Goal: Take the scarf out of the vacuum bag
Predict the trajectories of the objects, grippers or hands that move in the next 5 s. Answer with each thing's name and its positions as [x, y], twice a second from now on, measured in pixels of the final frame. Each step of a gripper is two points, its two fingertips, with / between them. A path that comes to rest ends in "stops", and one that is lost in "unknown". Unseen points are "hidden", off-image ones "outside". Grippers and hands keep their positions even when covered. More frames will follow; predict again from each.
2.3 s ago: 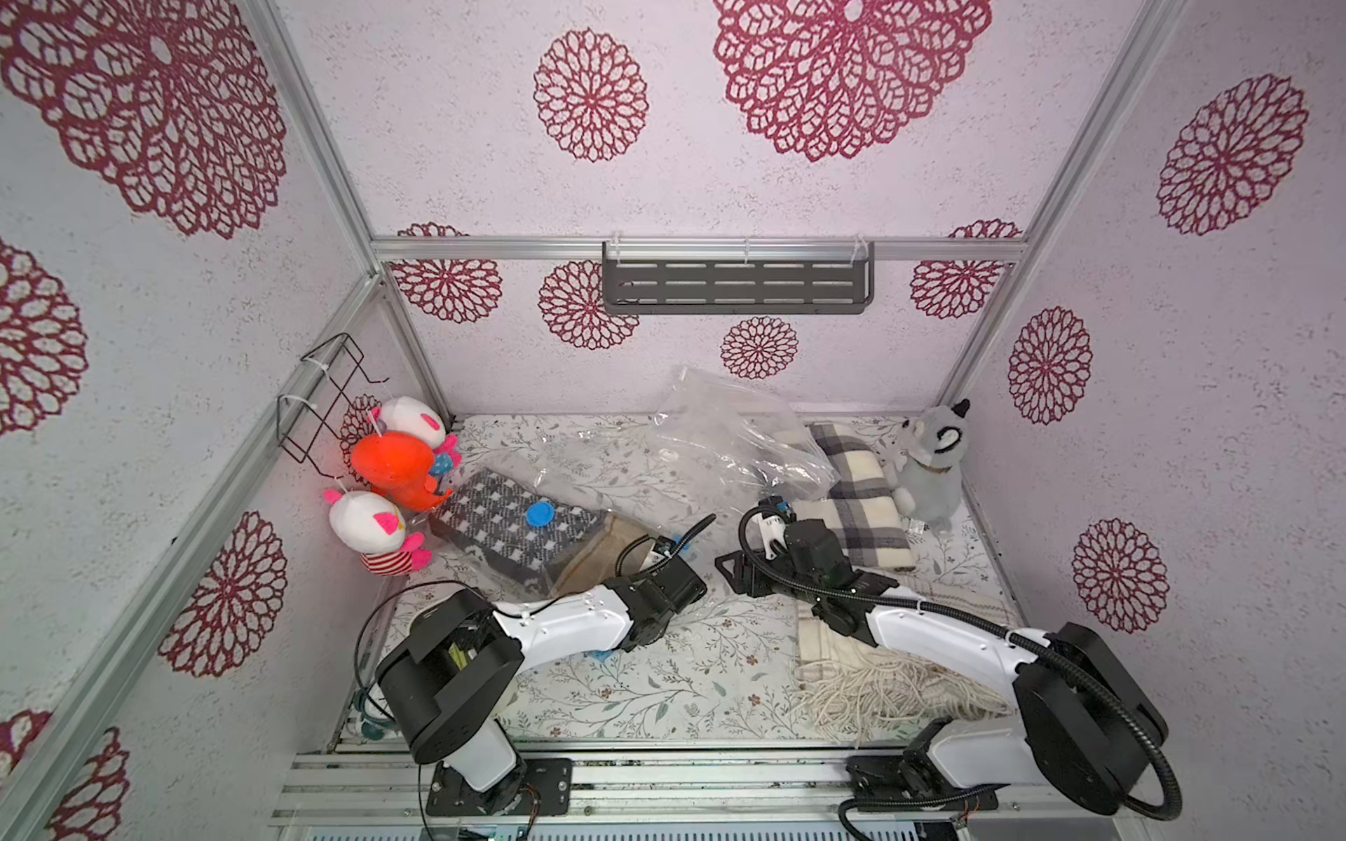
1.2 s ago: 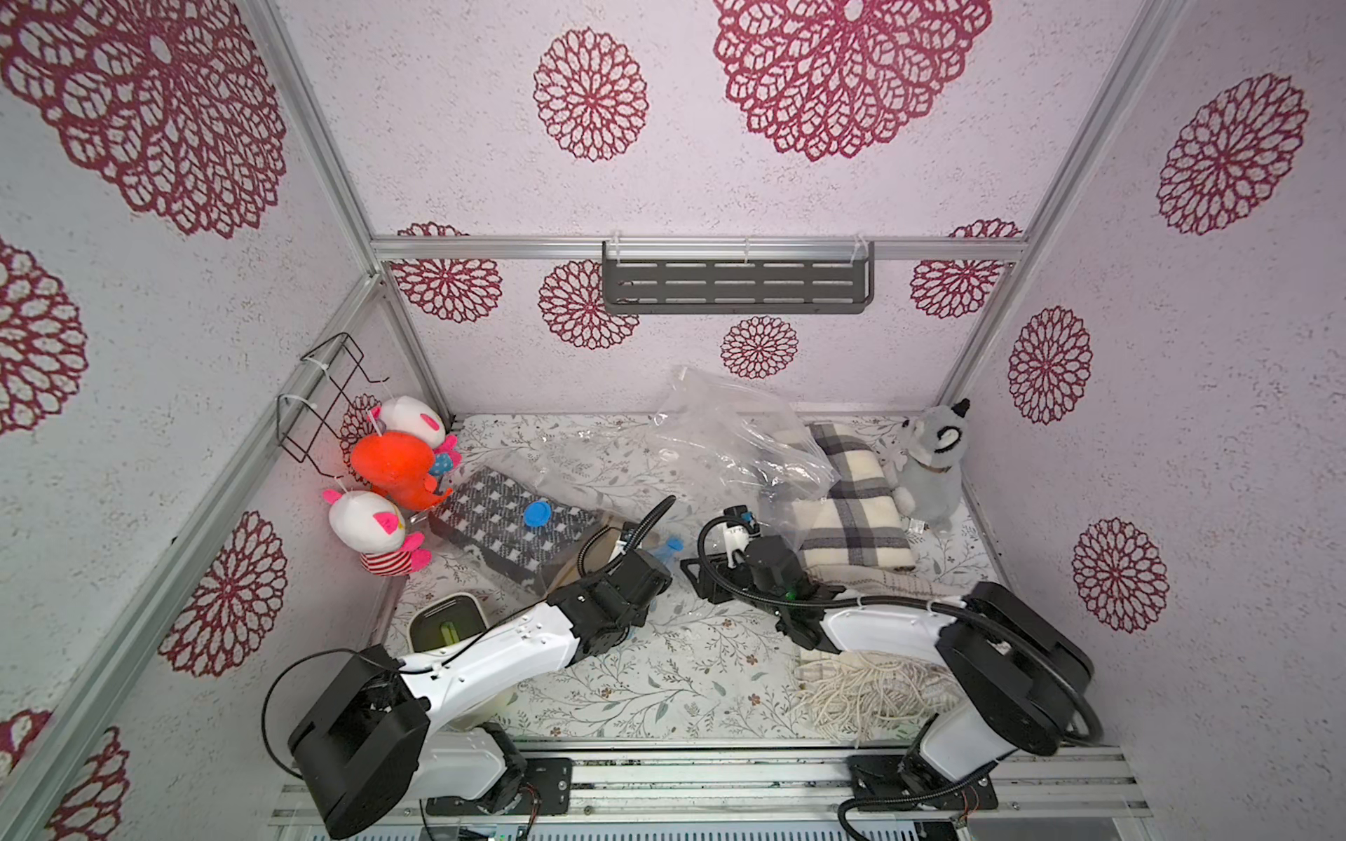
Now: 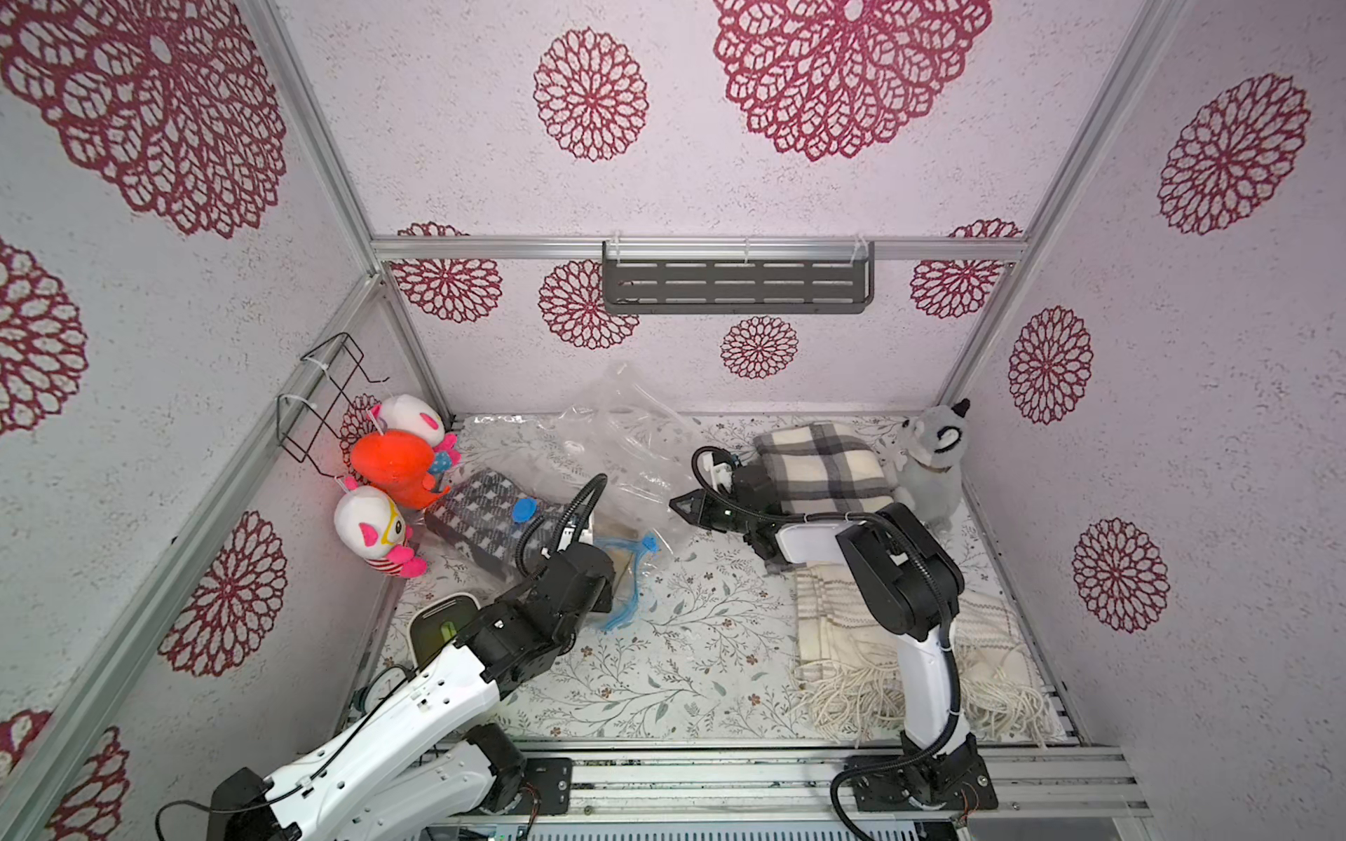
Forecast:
brown fringed scarf: [589, 559] [595, 559] [597, 559] [601, 558] [607, 553] [611, 550] [614, 549] [609, 548] [604, 550] [618, 558] [628, 564]
black and white houndstooth scarf: [505, 524] [508, 526] [509, 528] [513, 525] [520, 521] [523, 519] [526, 519] [519, 519] [512, 518] [529, 521] [541, 517]
clear vacuum bag with blue zip and valve: [538, 536] [544, 538] [547, 538] [550, 537] [556, 533] [559, 531] [562, 529] [557, 526] [552, 524] [565, 529] [572, 527]
clear crumpled plastic bag: [627, 448] [624, 446] [619, 448] [643, 449] [668, 447] stops
robot's left gripper: [589, 556]/[590, 556] [606, 562]/[607, 562] [614, 561]/[615, 561] [612, 561]/[613, 561] [614, 559]/[614, 559] [624, 547]/[624, 547] [629, 541]/[630, 541] [632, 540]/[632, 540] [622, 539]/[623, 539] [610, 536]/[610, 536] [629, 522]/[630, 522]
robot's right gripper: [673, 501]/[677, 503] [716, 499]/[739, 508] [603, 449]/[624, 443] [654, 475]/[681, 476] [690, 476]/[719, 477] [686, 573]/[711, 569] [632, 576]/[653, 573] [624, 552]/[648, 554] [623, 555]/[625, 555] [648, 565]/[651, 565] [645, 573]/[648, 572]

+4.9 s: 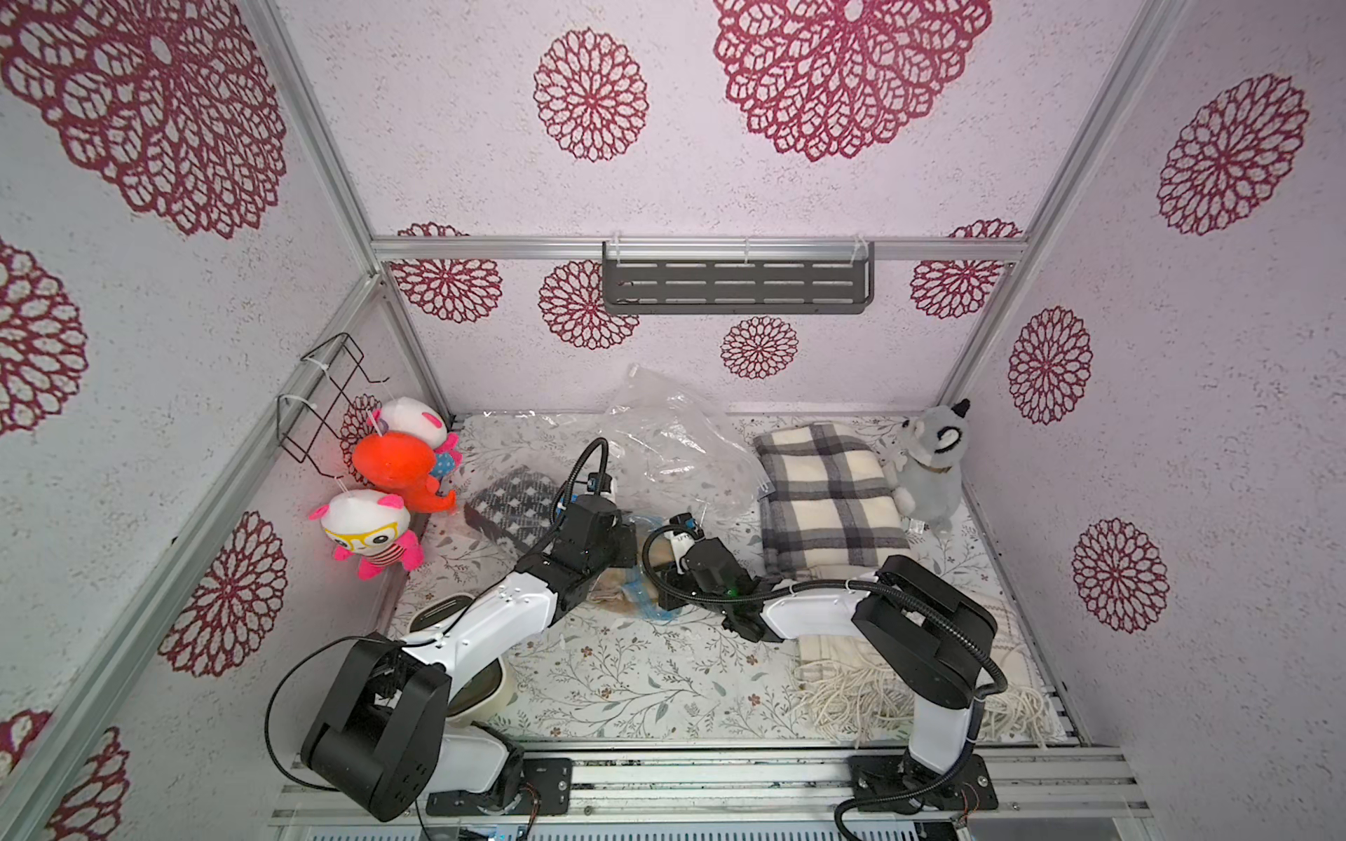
brown fringed scarf: [627, 563] [633, 566] [665, 555] [700, 555] [732, 601] [740, 614] [737, 619] [739, 617] [736, 603] [738, 607] [750, 632]
black and white houndstooth scarf: [541, 517] [543, 515] [539, 527] [545, 538] [519, 534] stops
clear vacuum bag with blue zip and valve: [572, 528] [574, 524] [570, 531] [574, 538] [562, 545] [553, 540] stops
robot's left gripper: [623, 528]/[624, 528] [630, 522]/[630, 522] [623, 536]/[623, 536] [622, 548]/[622, 548] [597, 550]/[597, 550] [595, 544]/[595, 544] [578, 547]/[578, 547] [589, 551]/[589, 551] [603, 546]/[603, 546] stops
robot's right gripper: [648, 574]/[651, 573] [657, 578]/[661, 576] [688, 556]/[692, 555] [722, 555]/[725, 555] [767, 598]/[770, 598] [778, 602]/[781, 604] [771, 610]/[773, 611] [760, 594]/[769, 597] [769, 559]/[803, 565] [701, 574]/[725, 572] [718, 605]/[739, 602]

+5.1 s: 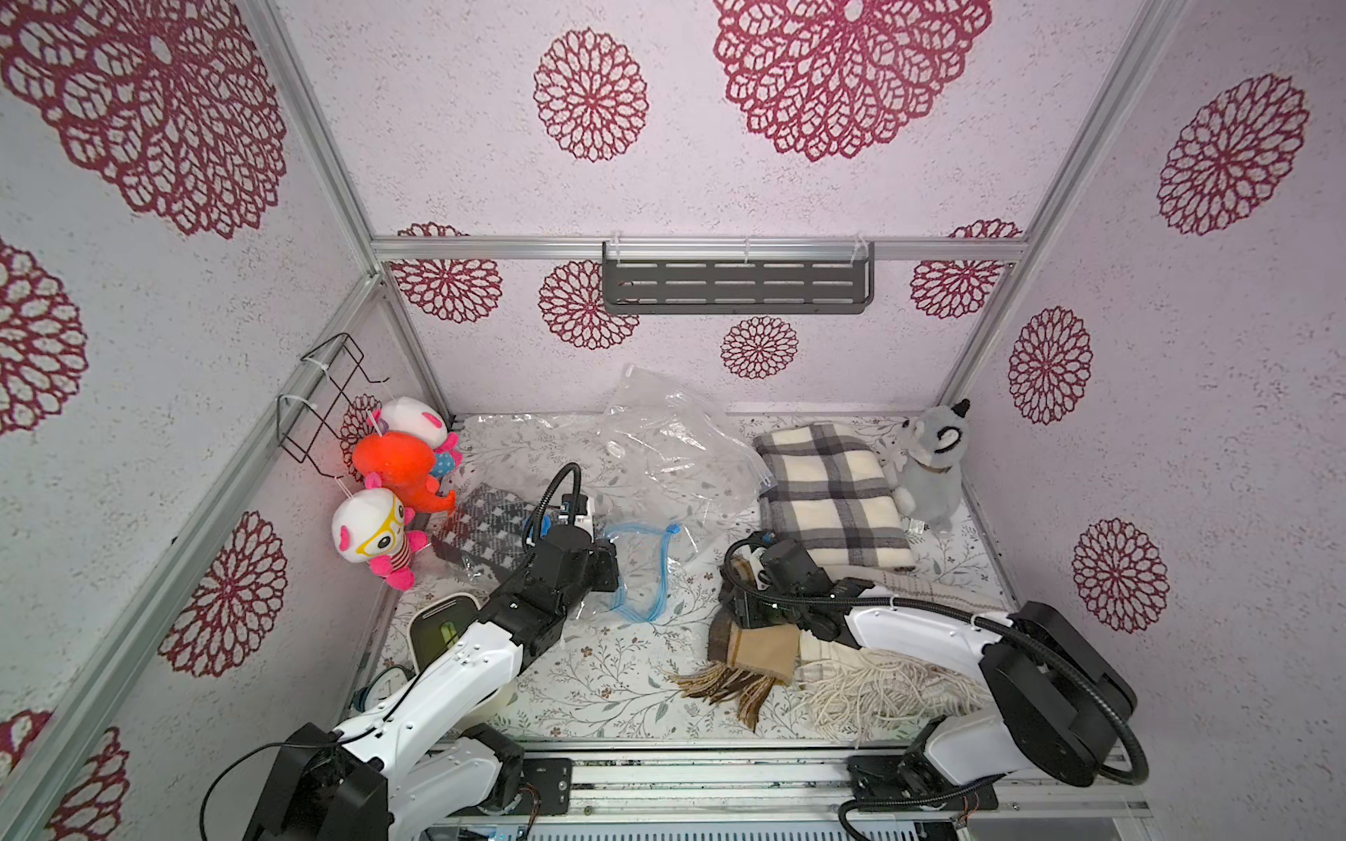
black and white houndstooth scarf: [511, 532] [511, 532] [506, 532] [502, 532] [500, 533] [498, 534] [522, 547] [551, 553] [551, 553] [551, 553] [578, 566]
clear vacuum bag with blue zip and valve: [551, 540] [549, 535] [544, 532] [539, 532] [536, 533] [534, 536] [547, 542] [555, 547] [555, 547] [555, 547] [576, 559]
robot's left gripper: [607, 544]/[607, 544] [609, 533]/[610, 533] [622, 519]/[622, 519] [629, 519]/[630, 519] [622, 523]/[622, 523] [616, 531]/[616, 531] [608, 526]/[639, 525] [552, 550]/[603, 539] [582, 551]/[633, 555] [599, 548]/[599, 548] [568, 544]/[568, 544]
robot's right gripper: [725, 606]/[746, 604] [673, 557]/[695, 553] [594, 544]/[617, 542] [580, 536]/[607, 537] [551, 532]/[569, 533] [579, 545]/[580, 545] [604, 550]/[605, 550] [614, 546]/[615, 546] [612, 548]/[613, 548] [615, 553]/[616, 553] [640, 557]/[645, 557]

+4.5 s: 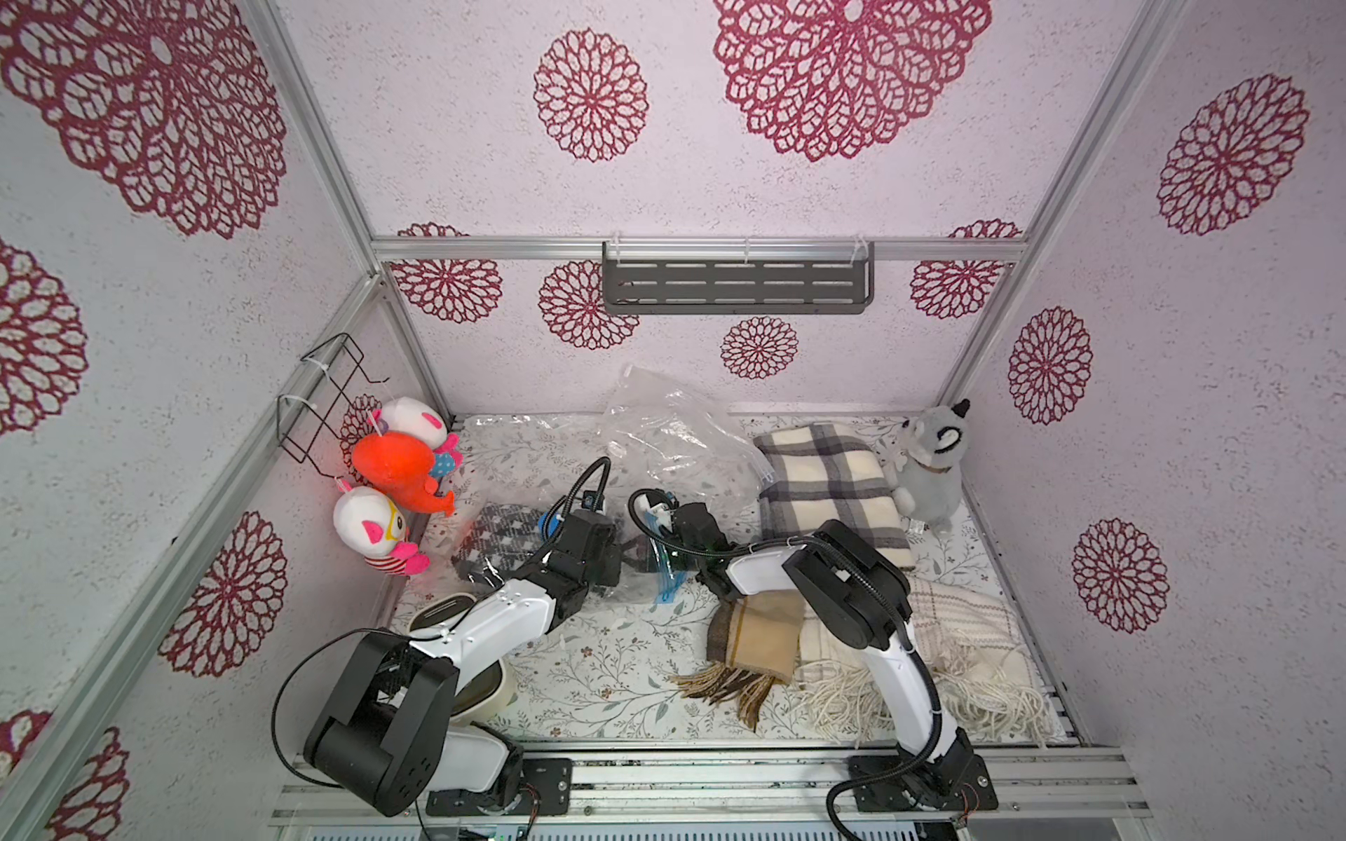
black and white houndstooth scarf: [551, 553] [578, 566] [557, 561] [545, 556] [541, 555] [538, 555] [538, 555] [541, 556] [546, 557] stops
robot's left gripper: [599, 548]/[599, 548] [568, 544]/[568, 544] [566, 542]/[571, 540] [577, 537]/[577, 537] [595, 518]/[621, 514] [616, 566]/[646, 568] [616, 579]/[663, 585] [633, 560]/[677, 566] [625, 570]/[663, 575] [645, 562]/[646, 563] [618, 584]/[645, 587]
robot's right gripper: [615, 553]/[616, 553] [640, 557]/[645, 557] [601, 558]/[624, 557] [584, 549]/[592, 550] [597, 552]/[599, 552] [597, 552]/[599, 552] [596, 554]/[598, 554] [596, 555]/[598, 555] [596, 556]/[598, 556] [616, 559]/[619, 560] [605, 551]/[607, 551]

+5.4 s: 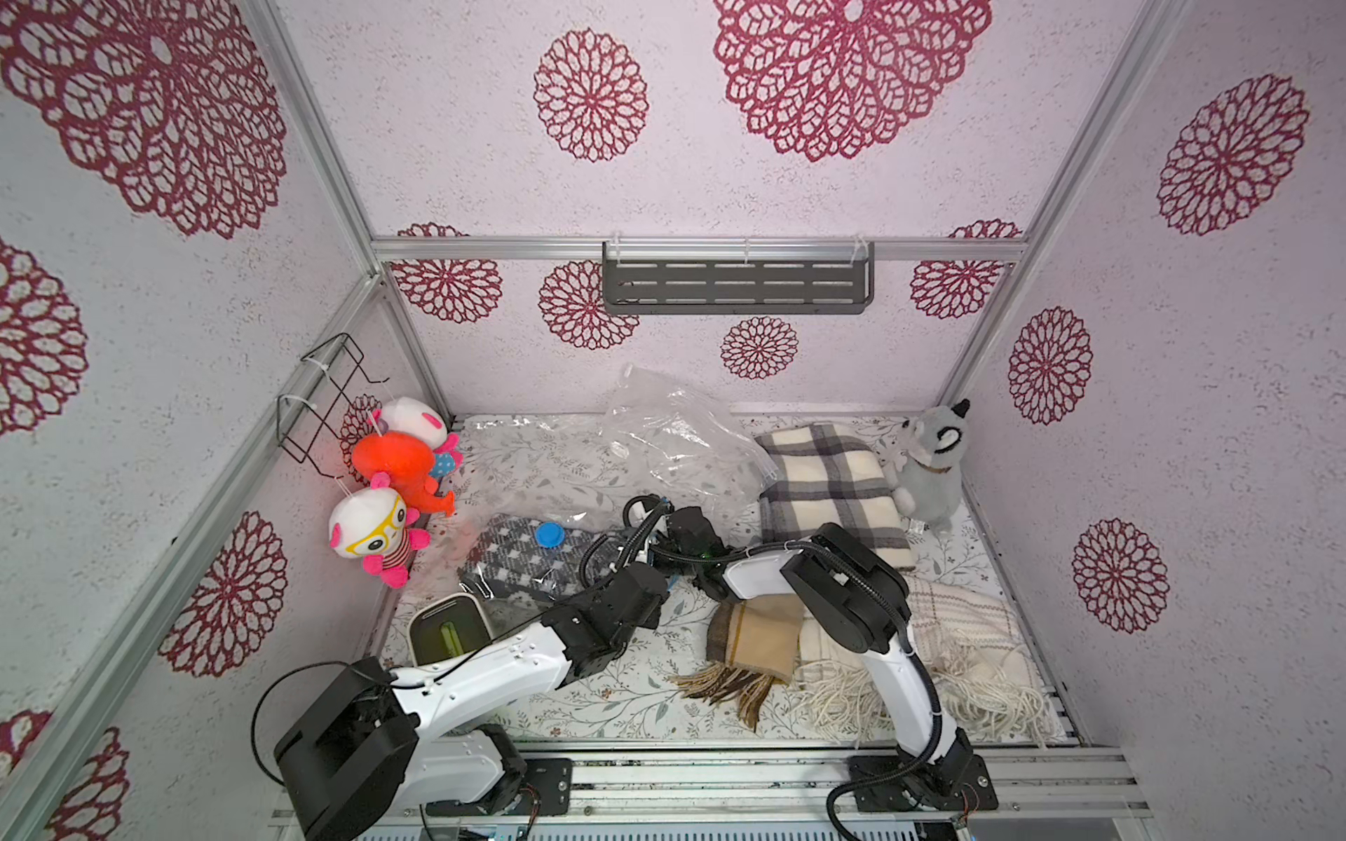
black and white houndstooth scarf: [553, 559] [571, 557] [592, 552] [578, 546] [581, 545] [600, 548] [604, 555] [610, 542] [629, 549] [647, 555] [663, 558]
clear vacuum bag with blue zip and valve: [555, 555] [560, 553] [569, 547] [555, 548] [556, 542] [571, 534] [576, 532] [570, 532] [576, 517] [585, 506] [594, 494]
robot's left gripper: [638, 577]/[638, 577] [605, 576]/[605, 576] [598, 576]/[598, 576] [626, 585]/[626, 585] [605, 588]/[605, 588] [616, 579]/[616, 579] [612, 571]/[612, 571] [627, 572]/[628, 572] [599, 565]/[599, 565] [597, 557]/[597, 557] [591, 540]/[592, 540]
robot's right gripper: [607, 560]/[610, 560] [623, 561]/[625, 561] [639, 564]/[642, 563] [617, 526]/[619, 527] [635, 552]/[637, 552] [636, 558]/[639, 557] [634, 571]/[636, 570] [640, 521]/[641, 522] [658, 540]/[660, 540] [674, 557]/[676, 558] [693, 562]/[694, 562]

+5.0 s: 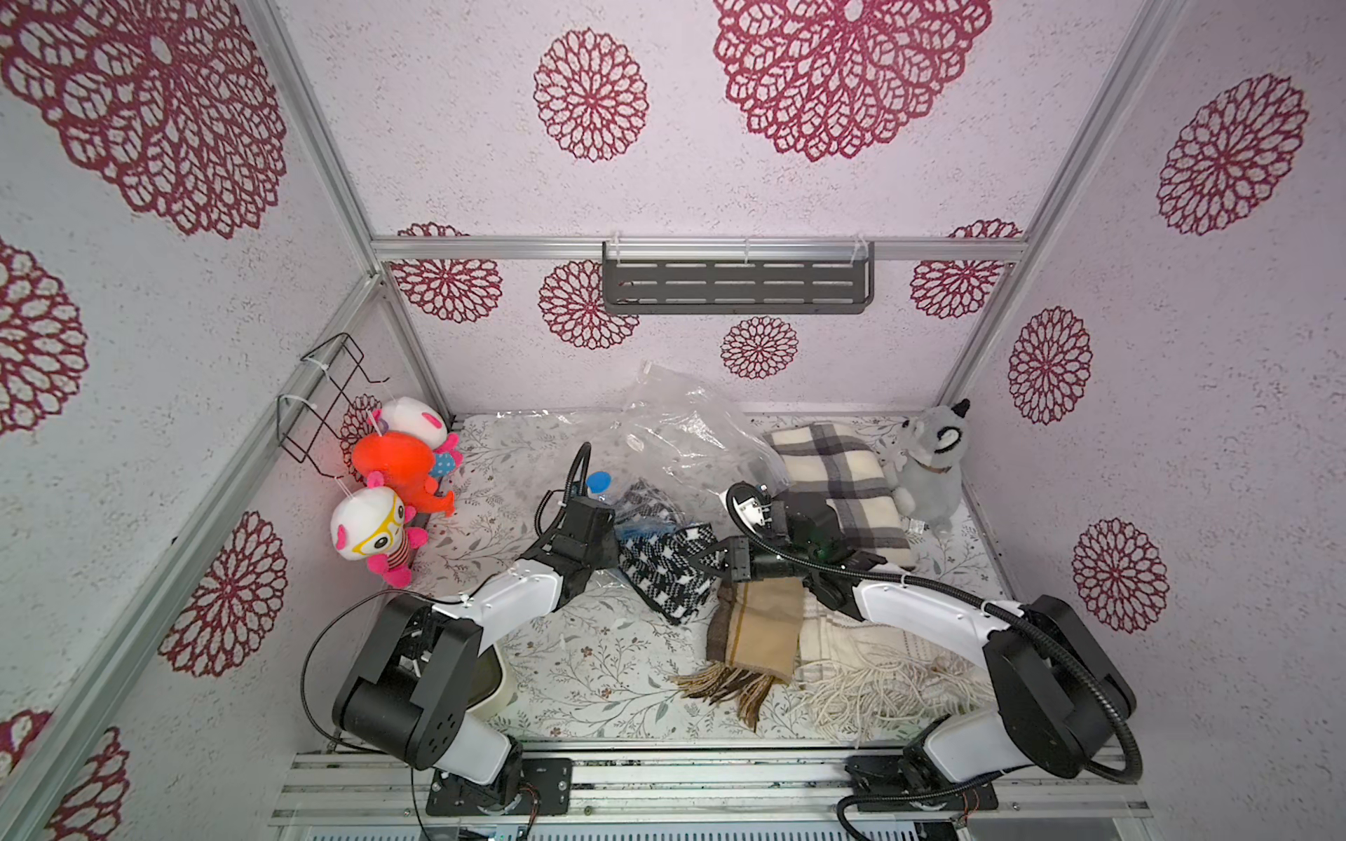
black and white houndstooth scarf: [663, 557] [663, 566] [677, 593] [682, 638] [648, 642] [599, 637] stops
clear vacuum bag with blue zip and valve: [595, 494] [581, 488] [587, 490] [560, 492] [561, 498] [570, 505] [579, 507] [585, 511] [591, 515] [580, 513] [572, 511]
robot's left gripper: [592, 539]/[592, 539] [564, 536]/[565, 536] [562, 528]/[562, 528] [512, 511]/[512, 511] [523, 514]/[523, 514] [533, 519]/[533, 519] [542, 523]/[568, 513] [570, 509]/[602, 501] [563, 532]/[595, 522] [535, 497]/[581, 482] [461, 498]/[515, 481]
robot's right gripper: [691, 561]/[693, 561] [701, 561]/[702, 561] [731, 599]/[732, 599] [744, 625]/[745, 625] [696, 624]/[698, 624] [655, 613]/[658, 613] [663, 599]/[685, 597] [674, 577]/[698, 572] [716, 534]/[741, 533] [748, 472]/[790, 473] [879, 507]/[935, 517]

